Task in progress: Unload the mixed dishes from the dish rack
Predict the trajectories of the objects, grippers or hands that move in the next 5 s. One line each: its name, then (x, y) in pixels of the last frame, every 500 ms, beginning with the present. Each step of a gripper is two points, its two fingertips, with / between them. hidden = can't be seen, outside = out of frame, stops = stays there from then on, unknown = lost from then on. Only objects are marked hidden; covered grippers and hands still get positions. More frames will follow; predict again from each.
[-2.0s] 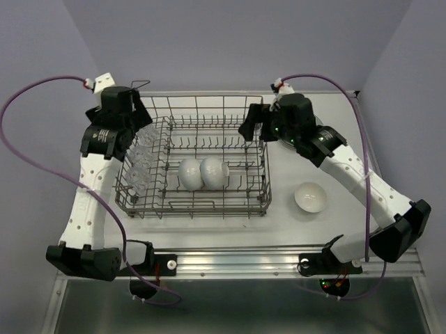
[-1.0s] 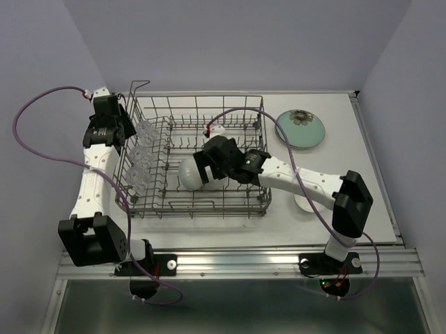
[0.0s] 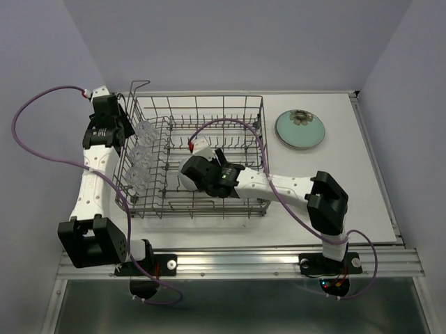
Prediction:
white bowl: hidden hidden hidden (222, 161) (223, 148) (225, 135) (225, 128) (228, 124) (277, 127) (316, 171) (313, 186)
robot's left gripper: (113, 135)/(125, 129) (113, 134)/(125, 128) (113, 133)/(127, 127) (110, 125)/(134, 114) (164, 102)/(188, 102) (202, 120)/(221, 125) (218, 121)/(218, 121) (215, 119)/(215, 119) (263, 121)/(263, 121) (307, 167)/(307, 167) (304, 180)/(304, 180)
robot's right gripper: (204, 176)/(222, 167) (204, 174)/(223, 166) (204, 161)/(226, 154) (210, 157)/(232, 152) (228, 136)/(246, 137) (233, 125)/(243, 127) (234, 121)/(241, 124) (245, 112)/(260, 119) (352, 92)/(372, 114) (341, 94)/(365, 113) (329, 95)/(354, 112)

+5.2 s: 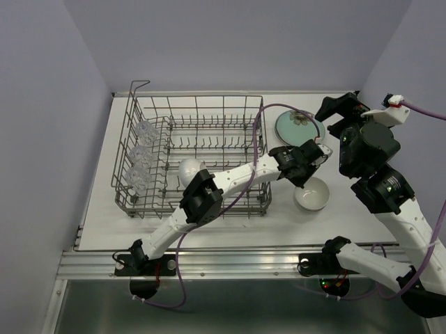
robot's left gripper: (302, 184)/(302, 184) (301, 178)/(311, 186) (286, 139)/(308, 152) (157, 118)/(183, 113) (103, 142)/(129, 131) (119, 142)/(128, 139) (119, 142)/(124, 140) stops
robot's right gripper: (328, 96)/(353, 112) (329, 96)/(354, 112) (318, 97)/(343, 110) (266, 109)/(291, 112) (218, 148)/(240, 143) (193, 162)/(215, 154) (180, 175)/(203, 164) (177, 168)/(202, 161) (178, 170)/(202, 164) stops

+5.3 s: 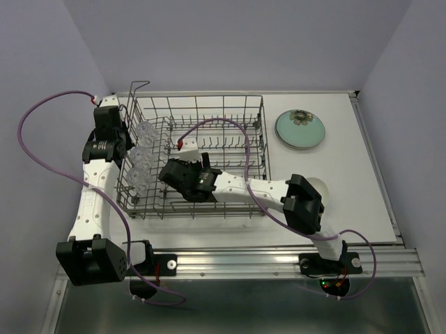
white bowl: hidden hidden hidden (219, 152) (232, 122) (232, 115) (227, 119) (227, 123) (281, 138) (318, 186) (316, 184)
robot's left gripper: (119, 142)/(123, 141) (119, 143)/(124, 142) (110, 144)/(130, 139) (106, 131)/(133, 123) (150, 112)/(173, 111) (198, 121)/(217, 122) (214, 119)/(218, 119) (215, 120)/(217, 120) (270, 135)/(273, 136) (304, 175)/(307, 177) (303, 174)/(305, 176)
robot's right gripper: (183, 171)/(204, 167) (185, 170)/(206, 167) (186, 158)/(208, 154) (198, 149)/(219, 147) (229, 114)/(244, 119) (231, 110)/(237, 116) (232, 112)/(235, 117) (245, 102)/(253, 110) (319, 81)/(338, 97) (335, 84)/(356, 102) (328, 85)/(349, 102)

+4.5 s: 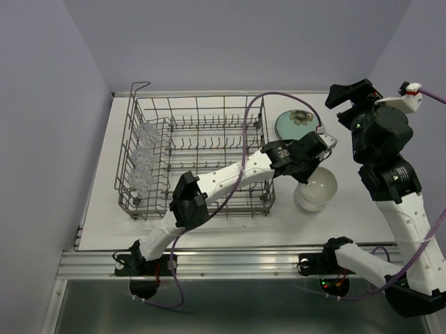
robot's left gripper: (304, 175)/(307, 177) (303, 174)/(305, 176) (304, 180)/(306, 181) (302, 176)/(312, 185) (303, 168)/(321, 185) (275, 132)/(300, 144) (181, 119)/(209, 118) (144, 124)/(169, 118) (142, 128)/(165, 122) (138, 131)/(160, 126) (141, 134)/(161, 126)
robot's right gripper: (335, 84)/(356, 102) (328, 85)/(349, 102) (326, 85)/(348, 102) (324, 87)/(345, 104) (320, 88)/(342, 103) (311, 83)/(333, 94) (284, 89)/(306, 93) (259, 128)/(280, 129) (260, 141)/(270, 141) (266, 141)/(268, 141) (264, 142)/(266, 142)

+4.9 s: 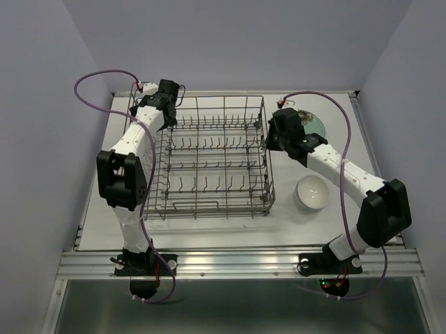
clear drinking glass: hidden hidden hidden hidden hidden hidden hidden (170, 102) (188, 98) (206, 97) (214, 96)
robot's left gripper: (141, 133)/(162, 126) (140, 138)/(159, 128) (139, 140)/(156, 127) (138, 139)/(154, 125) (141, 141)/(154, 129) (142, 140)/(153, 129) (144, 127)/(157, 116) (153, 109)/(169, 98) (168, 94)/(183, 82) (194, 103)/(206, 92) (199, 104)/(208, 93)
robot's right gripper: (264, 142)/(266, 142) (264, 142)/(266, 142) (263, 142)/(265, 142) (263, 142)/(265, 142) (263, 143)/(265, 143) (262, 143)/(264, 143) (261, 144)/(263, 144) (252, 143)/(267, 144) (241, 122)/(255, 114) (224, 122)/(230, 111) (217, 105)/(219, 102)

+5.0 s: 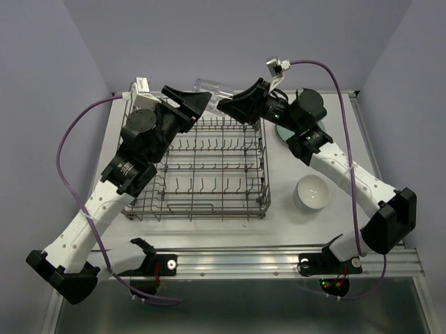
clear drinking glass: (214, 96) (237, 85) (318, 106) (351, 136) (348, 149) (349, 150) (350, 151) hidden (350, 151) stops
robot's left gripper: (199, 104)/(209, 93) (197, 110)/(211, 95) (165, 121)/(186, 103) (146, 125)/(167, 107) (147, 130)/(169, 114) (144, 135)/(166, 119) (144, 141)/(166, 127) (139, 148)/(161, 134) (137, 155)/(158, 140) (135, 161)/(156, 146) (134, 161)/(152, 146)
robot's right gripper: (217, 105)/(218, 102) (225, 96)/(225, 96) (323, 91)/(323, 91) (356, 140)/(357, 140) (342, 151)/(343, 151) (335, 148)/(353, 149) (320, 110)/(346, 113) (263, 130)/(281, 131) (264, 133)/(269, 133) (263, 136)/(263, 136) (262, 136)/(263, 136)

